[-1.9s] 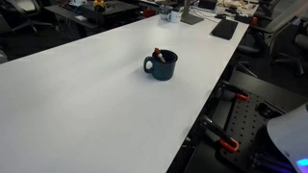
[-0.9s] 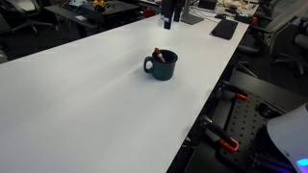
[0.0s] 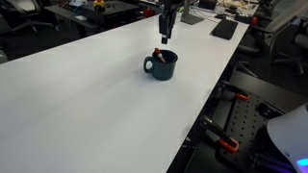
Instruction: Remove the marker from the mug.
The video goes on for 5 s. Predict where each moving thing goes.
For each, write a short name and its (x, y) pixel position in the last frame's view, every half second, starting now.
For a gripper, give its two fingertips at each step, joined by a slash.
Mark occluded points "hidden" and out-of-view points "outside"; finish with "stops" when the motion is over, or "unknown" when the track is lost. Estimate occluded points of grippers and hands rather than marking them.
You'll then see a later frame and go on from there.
gripper: (168, 38)/(164, 43) (163, 41)/(161, 46) (159, 43)/(156, 48) (159, 47)/(156, 52) (162, 49)/(159, 54) (163, 50)/(162, 54) (164, 50)/(162, 54) (163, 51)/(162, 53) (163, 50)/(162, 52) (161, 43)/(160, 45) (159, 38)/(158, 40)

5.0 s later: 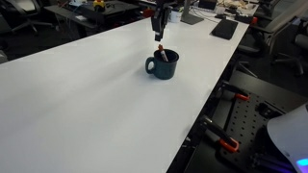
marker with orange-brown cap: (165, 57) (163, 58) (164, 58) (164, 58) (164, 58) (164, 58) (164, 58) (163, 58) (162, 58) (158, 48) (154, 31)
gripper: (159, 38)/(158, 40) (168, 32)/(161, 40) (173, 34)/(164, 43) (166, 35)/(156, 44) (163, 41)/(155, 49) (162, 44)/(157, 50) (162, 47)/(157, 53) (160, 50)/(157, 54) (159, 51)/(157, 53) (153, 38)/(151, 39) (148, 18)/(146, 20)

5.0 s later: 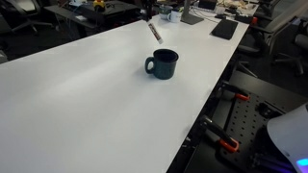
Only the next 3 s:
marker with orange-brown cap: (154, 31) (145, 32) (138, 34) (136, 39) (140, 47) (143, 51) (148, 55)
gripper: (148, 18)/(146, 20) (142, 17)/(139, 18) (135, 24)/(132, 25) (137, 29)/(134, 29) (143, 38)/(139, 38) (145, 46)/(142, 45) (148, 47)/(139, 46)

